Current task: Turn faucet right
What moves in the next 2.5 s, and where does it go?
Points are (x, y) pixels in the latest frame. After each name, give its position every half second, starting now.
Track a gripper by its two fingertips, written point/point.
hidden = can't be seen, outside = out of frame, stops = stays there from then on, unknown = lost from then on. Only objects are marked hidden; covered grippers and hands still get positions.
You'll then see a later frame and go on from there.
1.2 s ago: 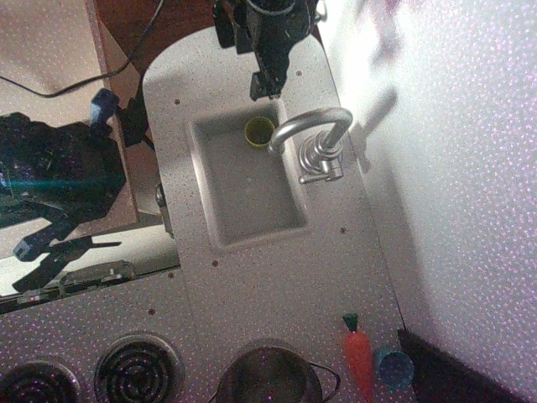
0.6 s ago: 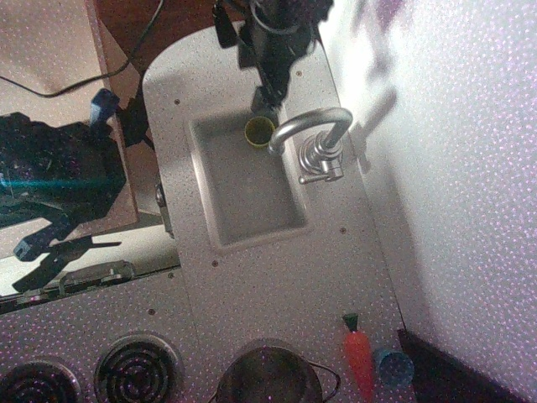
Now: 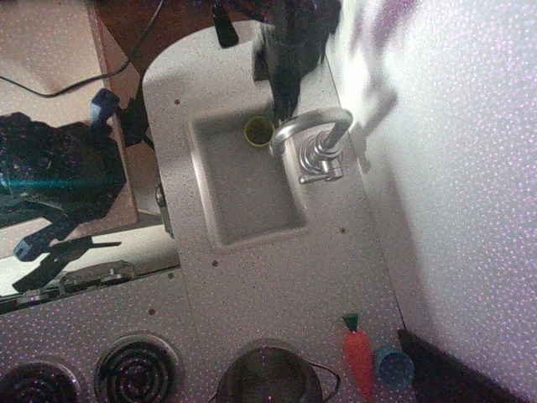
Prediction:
silver faucet: (317, 142) (322, 151) (325, 153) (327, 155) (336, 156) (344, 156)
black robot gripper: (279, 125)/(287, 123) (283, 163)/(293, 162) (281, 192)/(293, 193) (280, 222)/(293, 224) (297, 229)/(311, 229) (315, 230)/(330, 228)

